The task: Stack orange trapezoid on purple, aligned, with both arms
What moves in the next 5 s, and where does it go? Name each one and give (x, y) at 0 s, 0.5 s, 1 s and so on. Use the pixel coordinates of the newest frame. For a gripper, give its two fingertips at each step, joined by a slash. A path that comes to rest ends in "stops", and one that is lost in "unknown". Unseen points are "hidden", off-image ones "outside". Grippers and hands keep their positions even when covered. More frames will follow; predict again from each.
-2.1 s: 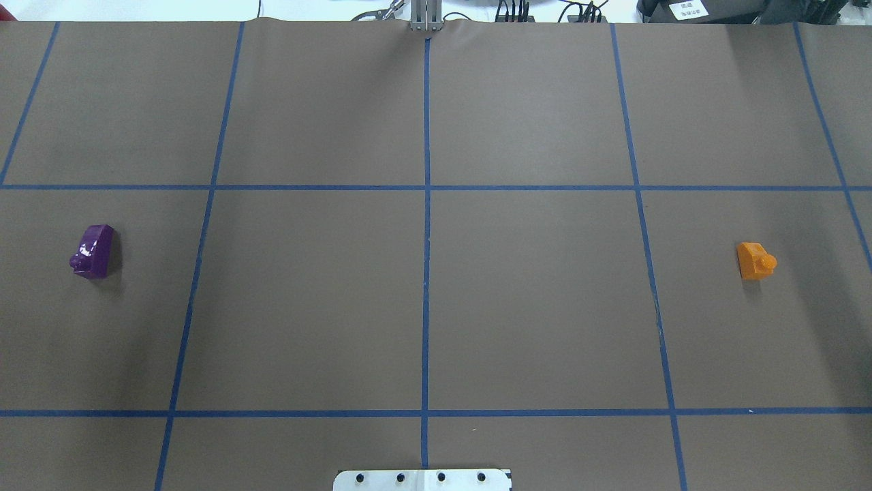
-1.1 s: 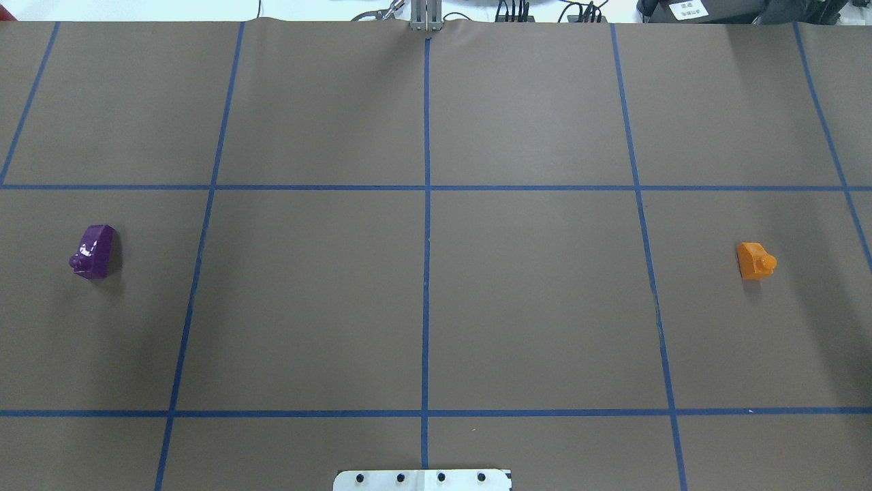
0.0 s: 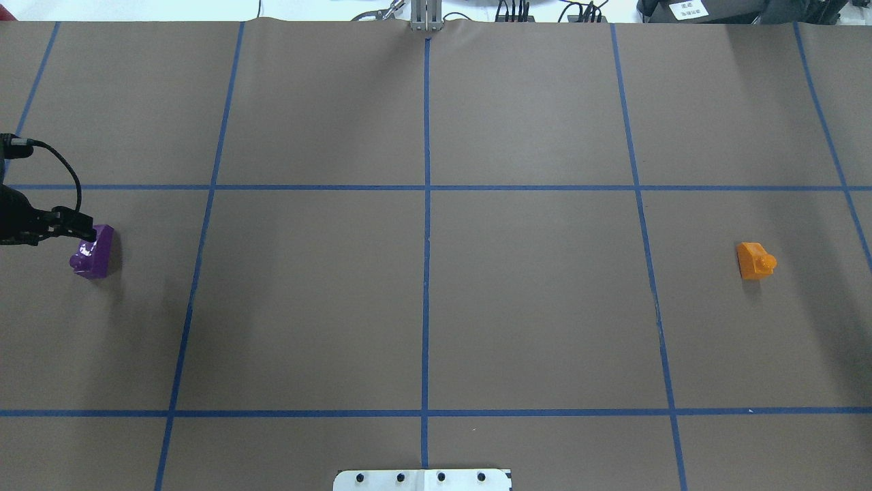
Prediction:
purple trapezoid block: (93, 251) (93, 251) (93, 251) (94, 251) (99, 246) (119, 231) (207, 196) (283, 189) (404, 194) (422, 207) (435, 212)
robot's left gripper: (38, 237)/(92, 234) (56, 256)/(108, 253) (61, 258)/(108, 256) (76, 261)/(114, 260) (89, 261)/(108, 260) (120, 237)/(138, 239) (207, 204)/(223, 211) (308, 198)/(323, 209) (386, 197)/(400, 208) (406, 208)/(420, 219) (420, 212)/(433, 223)

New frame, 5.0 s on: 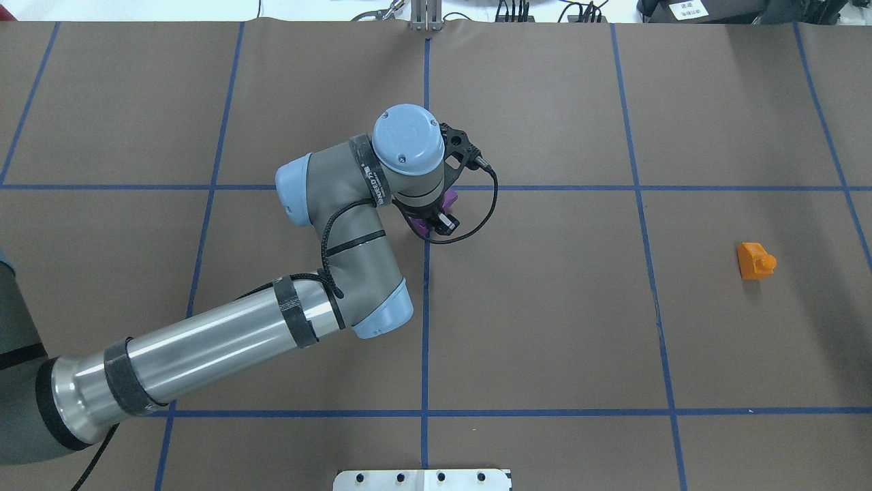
orange trapezoid block: (755, 261) (755, 261) (755, 261) (755, 261) (755, 261) (755, 261) (755, 261) (756, 261) (751, 252) (741, 234) (731, 217)
robot's left gripper: (418, 212)/(431, 223) (421, 204)/(443, 223) (417, 186)/(448, 214) (408, 157)/(448, 186) (370, 117)/(415, 144) (309, 97)/(355, 122) (296, 99)/(342, 125) (293, 99)/(339, 125) (293, 99)/(338, 125) (293, 99)/(338, 125) (275, 103)/(320, 129)
robot's right gripper: outside outside outside outside (816, 195)/(868, 200) (777, 241)/(828, 243) (747, 252)/(797, 251) (740, 255)/(788, 253) (737, 262)/(785, 260) (738, 261)/(764, 261) (729, 234)/(747, 234)

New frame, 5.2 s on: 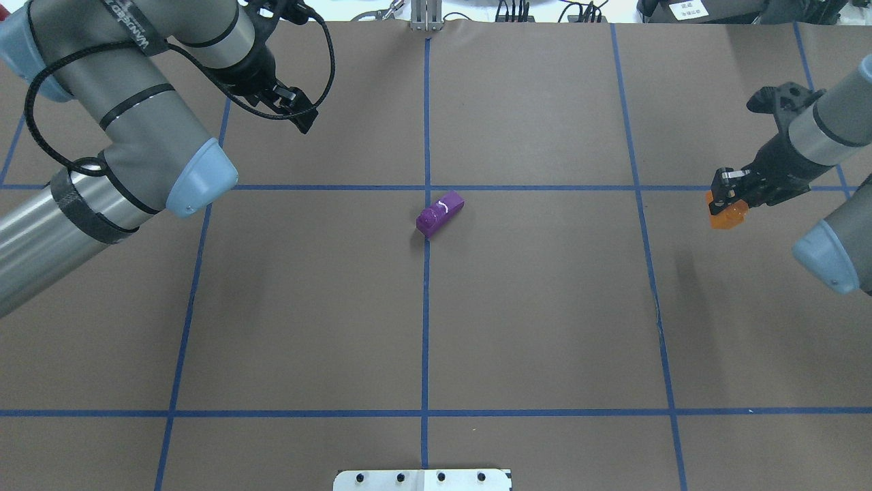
orange trapezoid block: (726, 209) (581, 170) (445, 136) (427, 160) (426, 175) (426, 183) (429, 189) (431, 194) (432, 197) stops
robot's left gripper: (258, 101)/(303, 127) (166, 88)/(212, 116) (81, 99)/(127, 125) (62, 109)/(109, 134) stops
robot's right gripper: (710, 208)/(729, 208) (569, 142)/(589, 147) (438, 138)/(456, 147) (422, 165)/(437, 176) (425, 180)/(439, 191) (418, 186)/(431, 197) (418, 191)/(431, 202) (426, 191)/(439, 202) (425, 193)/(438, 205) (429, 198)/(443, 209) (429, 200)/(442, 211)

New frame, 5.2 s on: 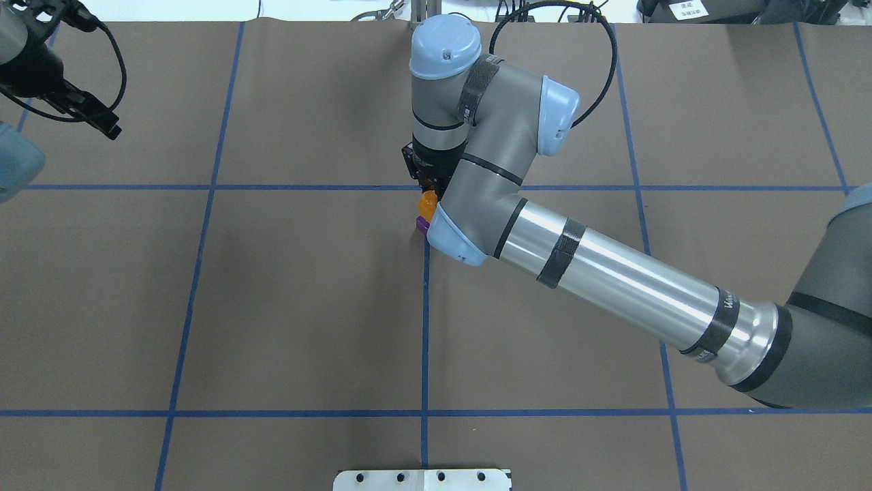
robot's left gripper: (69, 109)/(115, 134) (69, 109)/(115, 134) (68, 109)/(114, 134) (67, 111)/(113, 135) (67, 111)/(113, 135) (67, 110)/(113, 135) (68, 111)/(114, 136) (68, 111)/(114, 136) (69, 110)/(115, 135) (69, 110)/(114, 135) (29, 107)/(75, 132)
robot's right gripper: (429, 201)/(442, 212) (428, 203)/(441, 214) (428, 204)/(441, 216) (430, 205)/(443, 216) (431, 208)/(444, 219) (430, 212)/(443, 223) (430, 214)/(443, 225) (430, 214)/(443, 225) (418, 200)/(450, 226) (416, 152)/(458, 187) (541, 138)/(601, 160)

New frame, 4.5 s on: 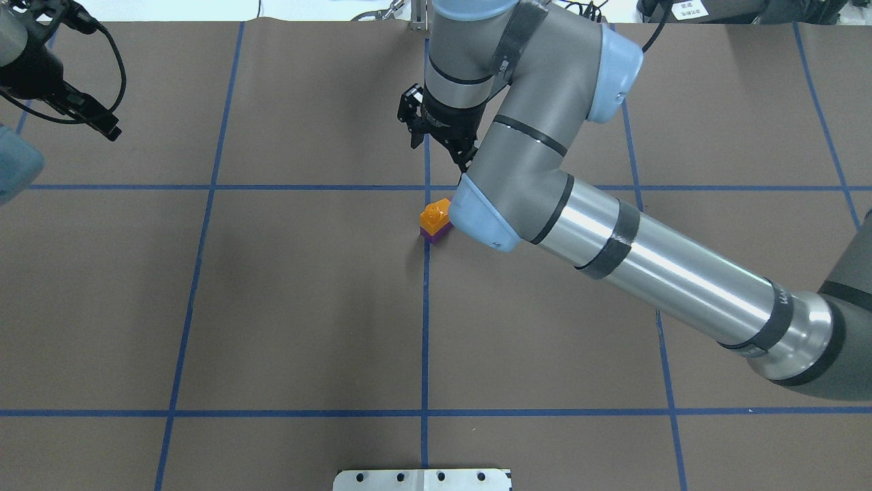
robot's left gripper: (68, 110)/(114, 135) (22, 106)/(68, 132) outside outside outside outside outside stops
robot's right gripper: (420, 150)/(463, 184) (557, 136)/(618, 157) (776, 132)/(841, 132) (859, 150)/outside outside outside outside outside stops

